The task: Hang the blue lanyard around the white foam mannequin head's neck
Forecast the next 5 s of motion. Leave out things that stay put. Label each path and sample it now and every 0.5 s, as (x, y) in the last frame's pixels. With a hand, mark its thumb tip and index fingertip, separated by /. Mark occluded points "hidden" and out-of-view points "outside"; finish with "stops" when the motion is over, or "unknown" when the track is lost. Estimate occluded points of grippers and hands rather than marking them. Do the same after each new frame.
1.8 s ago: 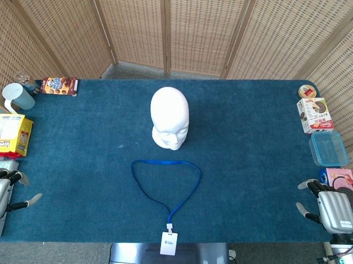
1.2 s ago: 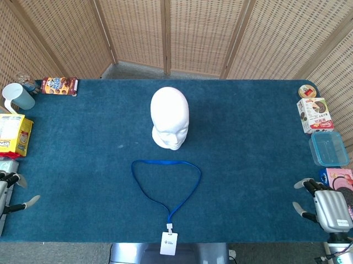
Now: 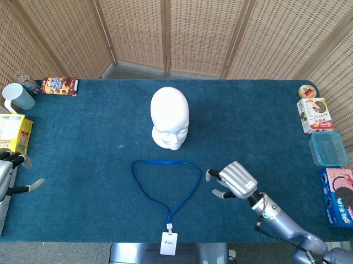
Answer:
left robot hand: (44, 179)/(31, 168) (48, 178)/(36, 167) (50, 179)/(38, 165) (51, 179)/(40, 164) stops
right robot hand: (213, 191)/(207, 180) (205, 186)/(199, 178) (201, 185)/(196, 179) (198, 184)/(193, 180) (196, 184)/(192, 180) stops

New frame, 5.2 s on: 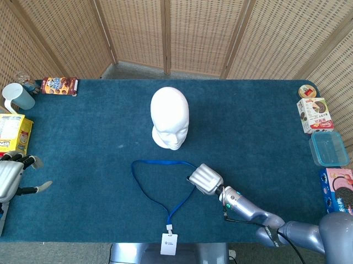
left robot hand: (52, 182)/(42, 167) (57, 181)/(50, 165) (74, 182)/(76, 165) (96, 183)/(106, 168) (112, 184)/(124, 174) (121, 185)/(133, 176) (127, 185)/(138, 177) (134, 186)/(143, 178) (136, 187)/(145, 179) (139, 187)/(147, 179) (140, 186)/(147, 179)

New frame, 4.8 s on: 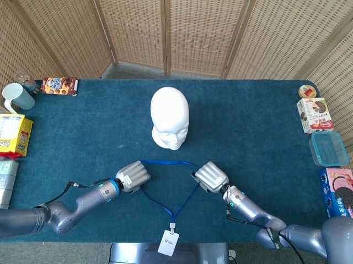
blue lanyard with badge: (168, 201) (168, 201) (168, 201) (168, 201) (168, 201) (168, 199) (167, 187) (167, 164) (163, 148) (162, 135) (162, 126)
left robot hand: (140, 186)/(147, 179) (141, 186)/(147, 179) (141, 185)/(147, 179) (142, 184)/(146, 180) (142, 182)/(145, 178) (140, 176)/(145, 172) (135, 166)/(140, 160) (131, 151)/(133, 146) (125, 135)/(126, 130) (125, 121)/(125, 117) (127, 110)/(127, 105)
right robot hand: (199, 183)/(196, 179) (199, 182)/(196, 179) (199, 182)/(196, 179) (199, 182)/(196, 179) (197, 181)/(194, 178) (195, 178)/(192, 175) (196, 169)/(194, 166) (201, 154)/(199, 150) (201, 139)/(199, 135) (200, 123)/(198, 120) (199, 110)/(197, 106)

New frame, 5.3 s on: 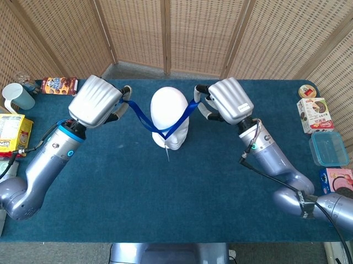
blue lanyard with badge: (162, 122) (160, 116) (160, 107) (164, 109) (167, 111) (169, 114) (168, 112) (166, 106) (168, 112) (169, 115) (169, 117)
left robot hand: (127, 103)/(127, 99) (123, 95)/(122, 90) (121, 88)/(120, 83) (126, 90)/(126, 85) (129, 95)/(129, 90) (129, 99)/(130, 95) (124, 93)/(124, 87) (117, 87)/(117, 82) (120, 96)/(121, 91) (122, 102)/(123, 97) (123, 108)/(124, 102)
right robot hand: (199, 104)/(197, 101) (197, 96)/(195, 92) (199, 87)/(197, 84) (206, 85)/(205, 81) (209, 88)/(207, 85) (211, 91)/(209, 87) (212, 89)/(211, 85) (213, 86)/(211, 82) (213, 90)/(212, 86) (215, 94)/(213, 90) (215, 99)/(213, 95)

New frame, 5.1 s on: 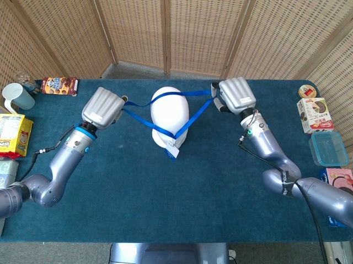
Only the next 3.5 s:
blue lanyard with badge: (169, 117) (175, 118) (174, 128) (175, 147) (178, 156) stops
left robot hand: (123, 109)/(125, 103) (122, 114)/(125, 102) (121, 117)/(124, 99) (118, 118)/(120, 98) (108, 127)/(103, 109) (89, 147)/(78, 132) (66, 176)/(53, 163) (53, 205)/(39, 194)
right robot hand: (215, 100)/(213, 96) (212, 100)/(214, 97) (204, 96)/(212, 93) (203, 92)/(212, 89) (217, 95)/(225, 90) (236, 114)/(243, 108) (257, 143)/(264, 137) (277, 175)/(286, 170)

